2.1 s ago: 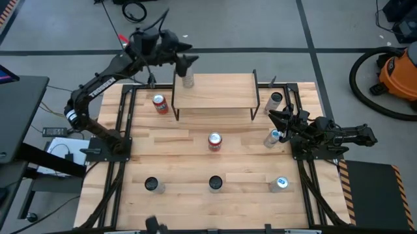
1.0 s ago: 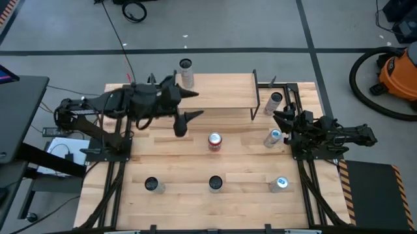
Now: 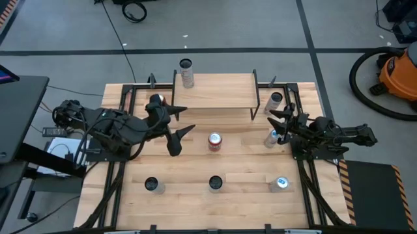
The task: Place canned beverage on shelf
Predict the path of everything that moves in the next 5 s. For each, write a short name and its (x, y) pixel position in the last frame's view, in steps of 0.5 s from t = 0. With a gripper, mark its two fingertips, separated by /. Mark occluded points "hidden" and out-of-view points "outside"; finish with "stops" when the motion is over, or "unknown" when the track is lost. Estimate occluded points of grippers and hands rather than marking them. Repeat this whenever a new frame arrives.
robot's left gripper: (187, 108)/(195, 125) (187, 108)/(195, 124) (187, 108)/(194, 125) (187, 108)/(194, 125) (187, 108)/(194, 125) (187, 108)/(194, 125) (187, 108)/(195, 125) (185, 113)/(193, 130) (184, 116)/(191, 133) stops
robot's right gripper: (268, 118)/(269, 110) (268, 117)/(270, 110) (269, 115)/(271, 108) (273, 114)/(274, 107) (270, 120)/(270, 110) (269, 123)/(271, 107) (269, 121)/(272, 105) (273, 117)/(274, 103) (273, 116)/(275, 102) (280, 110)/(284, 96) (281, 117)/(285, 103)

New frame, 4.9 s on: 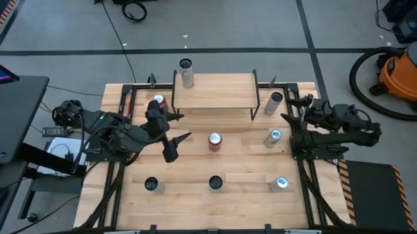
robot's right gripper: (280, 114)/(285, 100) (281, 123)/(283, 112) (272, 130)/(276, 118) (269, 133)/(275, 122) (271, 137)/(277, 126) (269, 139)/(277, 128) (268, 143)/(276, 133) stops

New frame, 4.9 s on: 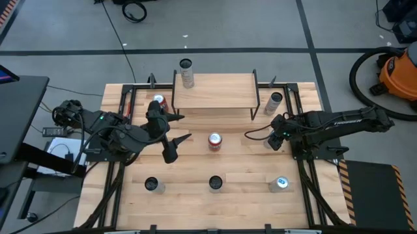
silver and blue slim can: (272, 138) (272, 139) (272, 140) (272, 138) (271, 134) (266, 125) (258, 111) (251, 96) (245, 85) (244, 82) (244, 82)
robot's right gripper: (269, 140)/(275, 134) (269, 140)/(275, 133) (268, 141)/(274, 134) (270, 139)/(276, 132) (268, 137)/(274, 130) (263, 127)/(269, 120) (254, 114)/(260, 106) (246, 100)/(253, 92) (239, 84)/(247, 78) (237, 80)/(245, 75) (237, 81)/(245, 76)

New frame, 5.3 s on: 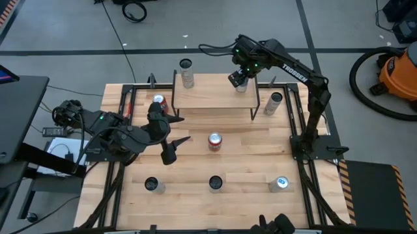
robot's right gripper: (236, 81)/(245, 75) (232, 78)/(241, 72) (231, 80)/(239, 75) (232, 82)/(240, 76) (231, 82)/(239, 77) (231, 83)/(239, 77) (231, 83)/(239, 77) (229, 82)/(238, 75) (231, 80)/(239, 74) (231, 80)/(239, 74) (232, 75)/(241, 68)

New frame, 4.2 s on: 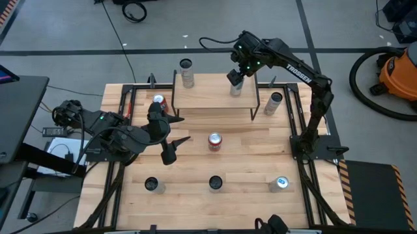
silver and blue slim can: (237, 85) (237, 85) (237, 85) (237, 85) (237, 85) (235, 85) (232, 85) (228, 84) (225, 83) (223, 82) (221, 81)
robot's right gripper: (230, 80)/(239, 74) (230, 80)/(239, 74) (239, 75)/(247, 68) (249, 77)/(255, 73) (247, 82)/(248, 81) (243, 81)/(243, 81) (240, 82)/(240, 82) (235, 86)/(235, 86) (228, 84)/(228, 84) (232, 83)/(232, 83) (229, 85)/(229, 85)

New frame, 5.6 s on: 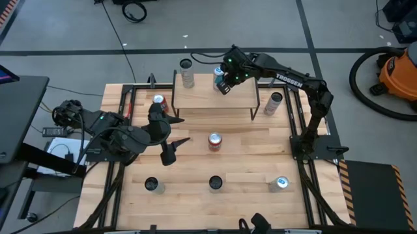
robot's right gripper: (224, 82)/(224, 82) (225, 80)/(225, 80) (221, 78)/(221, 78) (220, 78)/(220, 78) (218, 79)/(218, 79) (219, 81)/(219, 81) (226, 90)/(226, 89) (240, 88)/(240, 88) (247, 103)/(248, 100) (241, 123)/(243, 115) (239, 123)/(241, 114)

